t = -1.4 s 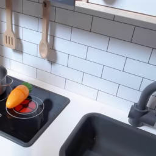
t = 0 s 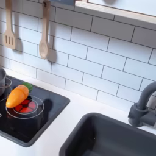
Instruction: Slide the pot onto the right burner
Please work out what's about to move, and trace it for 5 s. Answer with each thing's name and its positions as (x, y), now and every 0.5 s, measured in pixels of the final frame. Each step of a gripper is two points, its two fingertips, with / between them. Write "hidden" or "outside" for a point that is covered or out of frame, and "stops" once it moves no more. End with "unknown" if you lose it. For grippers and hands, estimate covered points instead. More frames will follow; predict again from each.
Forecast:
steel pot: (2, 82) (4, 85) (7, 89) (8, 91) (8, 93) (10, 95) (11, 97) (11, 99) stops
orange toy carrot: (19, 95) (19, 95) (24, 96) (26, 96) (29, 96) (31, 97) (33, 96) (34, 96) stops
black robot gripper: outside outside (0, 94)/(0, 93) (2, 96)/(0, 94) (4, 98)/(0, 96) (8, 100)/(0, 98) (12, 101)/(0, 100) (14, 103)/(0, 101) (16, 103)/(0, 102) stops

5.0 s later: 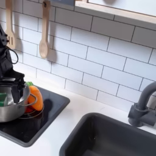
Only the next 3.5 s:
black robot gripper: (16, 104)/(0, 102) (18, 98)/(0, 97) (12, 92)/(0, 91) (3, 89)/(0, 88) outside outside outside outside

